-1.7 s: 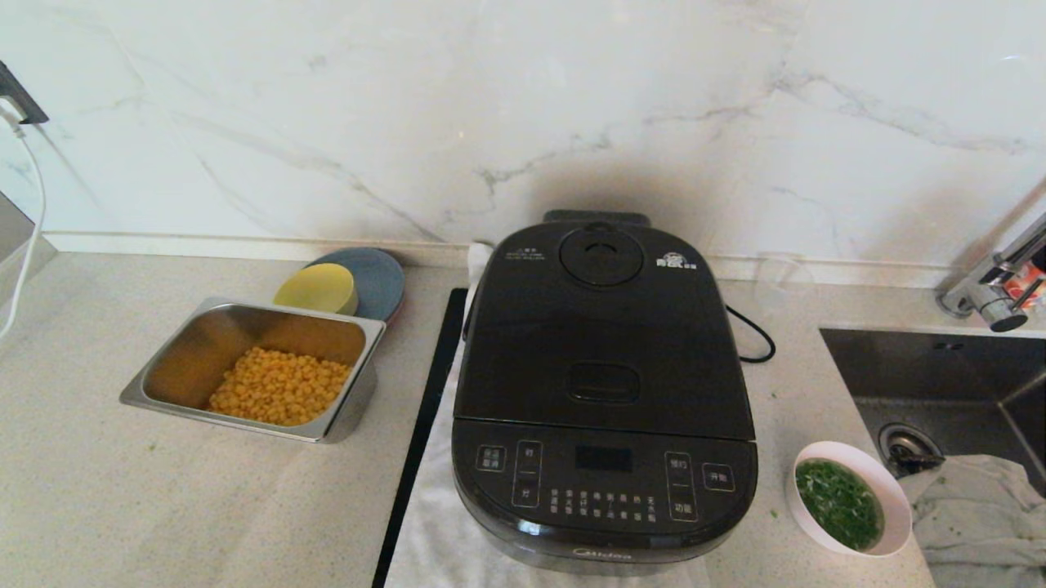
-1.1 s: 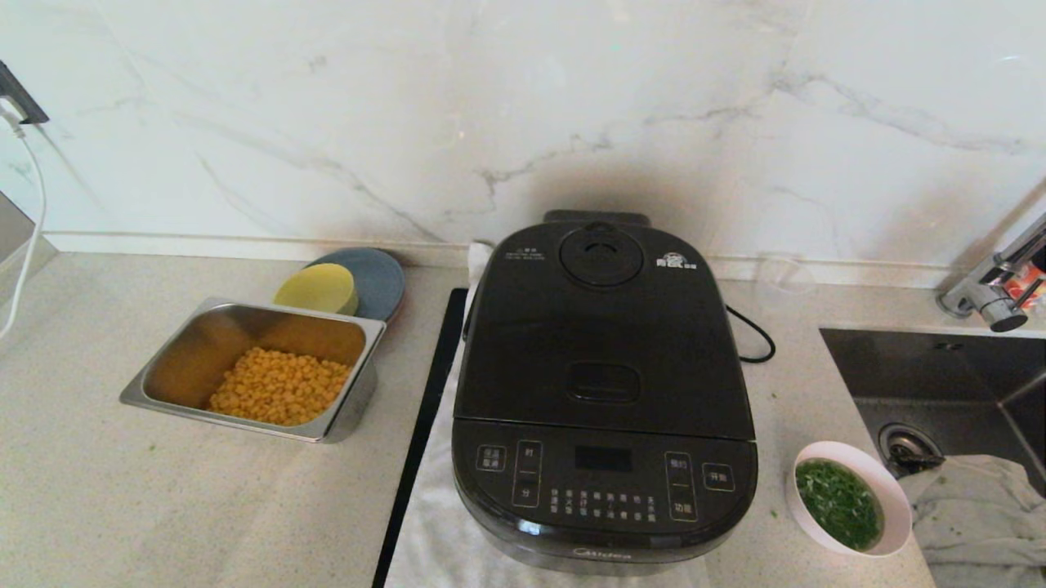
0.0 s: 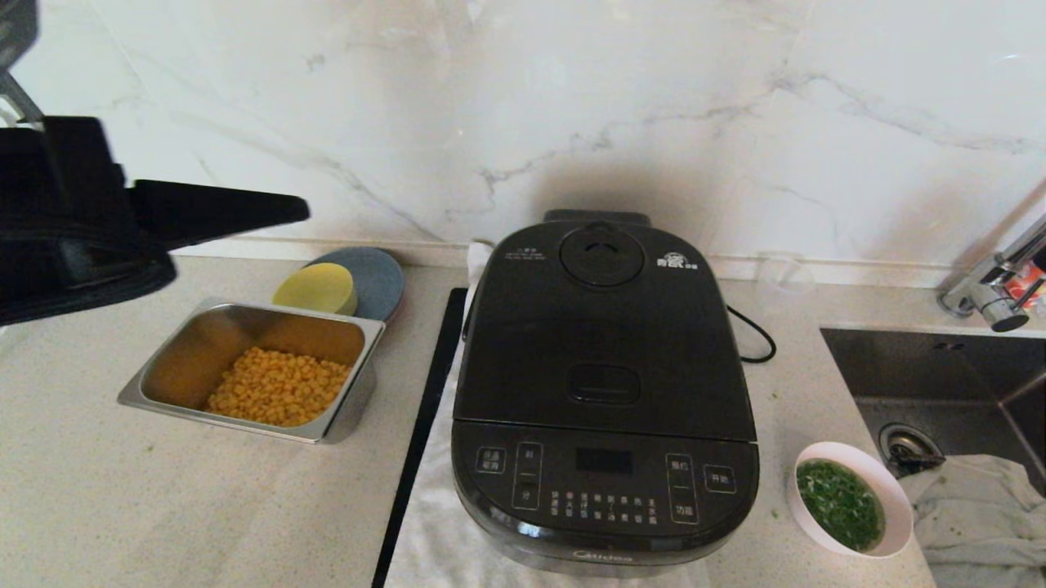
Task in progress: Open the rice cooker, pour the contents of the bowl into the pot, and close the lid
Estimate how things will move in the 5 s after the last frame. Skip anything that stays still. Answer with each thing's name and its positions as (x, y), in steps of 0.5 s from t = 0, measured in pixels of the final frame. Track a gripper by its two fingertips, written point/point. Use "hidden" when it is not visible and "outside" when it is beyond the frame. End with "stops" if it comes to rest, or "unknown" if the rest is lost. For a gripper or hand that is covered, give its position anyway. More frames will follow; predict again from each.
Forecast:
black rice cooker lid: (603, 330) (603, 330) (603, 330) (603, 330) (603, 330) (603, 330) (603, 330) (603, 330) (603, 330) (606, 325) (613, 298)
left gripper: (307, 204)/(307, 214) (460, 267)/(460, 277) (572, 325)/(572, 335) (621, 374)/(621, 384) (625, 387)/(625, 396) (624, 394)/(624, 404) (608, 411)/(608, 420) (613, 411)/(613, 420) (612, 402)/(612, 412) (608, 382)/(608, 392) (563, 348)/(564, 359)

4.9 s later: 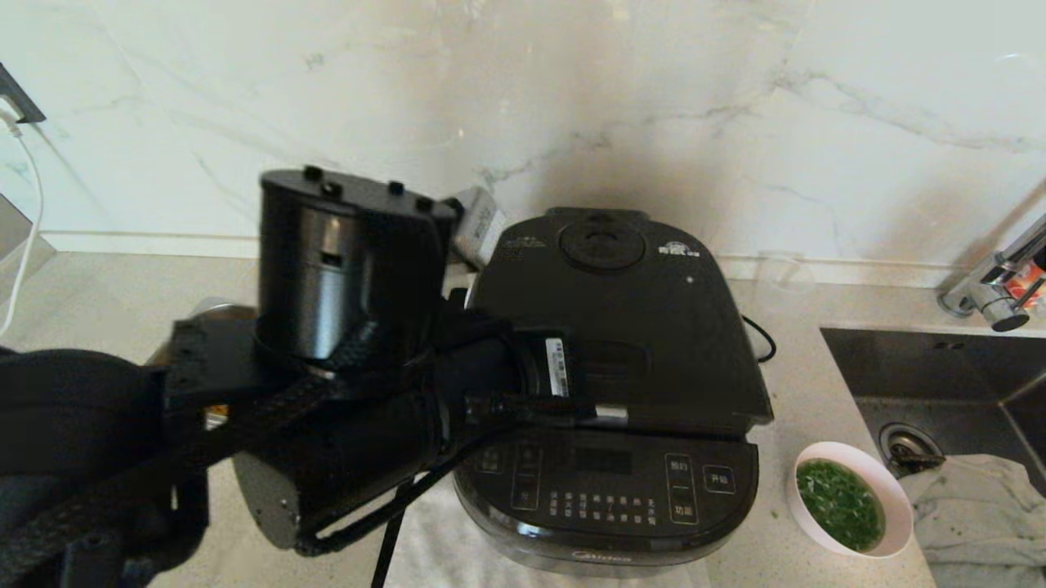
black rice cooker lid: (610, 319) (621, 240) (633, 162) (637, 131) (637, 131) (637, 131) (637, 129) (639, 107) stops
left gripper: (605, 363)/(605, 372) (449, 307)/(451, 321) (294, 252)/(298, 269) (309, 218)/(313, 234) (437, 197)/(439, 210) (564, 176)/(565, 186) (593, 124)/(595, 134) (618, 96)/(620, 106) (629, 72)/(631, 82) outside outside

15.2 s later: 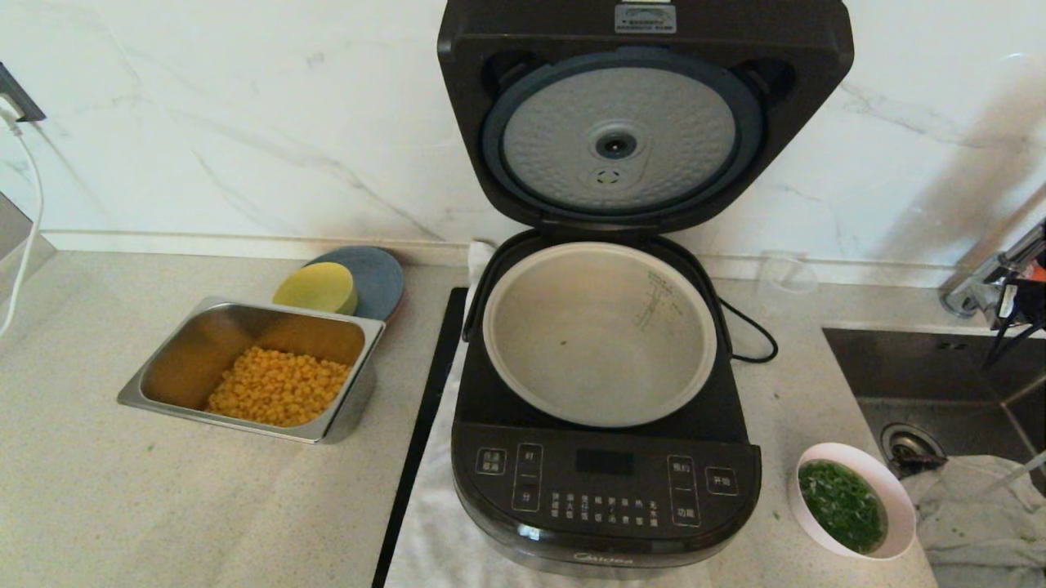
pink bowl of chopped greens: (850, 500) (850, 500) (850, 500) (850, 500) (850, 500) (850, 500) (846, 491) (834, 466) (829, 458) stops
left gripper: outside outside outside (951, 570)/(954, 578) outside (895, 572)/(897, 580) (883, 549)/(885, 558) (878, 514)/(879, 522) (874, 488)/(876, 495) (867, 466)/(869, 474) (852, 462)/(860, 469)

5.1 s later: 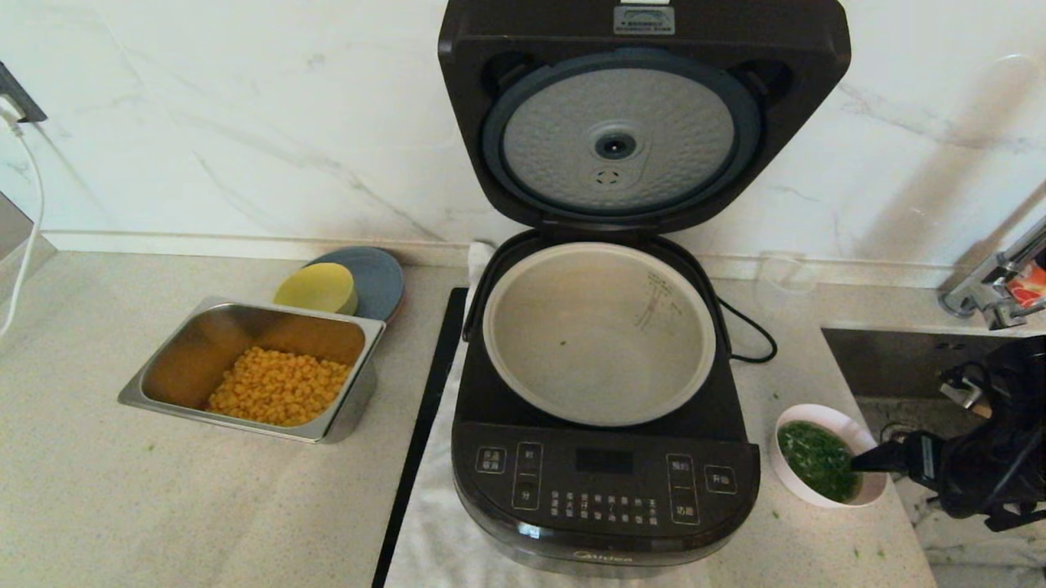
pink bowl of chopped greens: (829, 456) (829, 456) (829, 456) (837, 460) (859, 457) (904, 443) (953, 437) (984, 442) (1011, 449) (1033, 456) (1044, 465)
left gripper: (850, 462)/(860, 469) (839, 467)/(863, 472) (846, 472)/(863, 478) (858, 477)/(868, 483) (882, 474)/(888, 479) (928, 464)/(935, 469) (977, 464)/(984, 469) (1006, 472)/(1013, 477) (1023, 477)/(1030, 482) outside outside

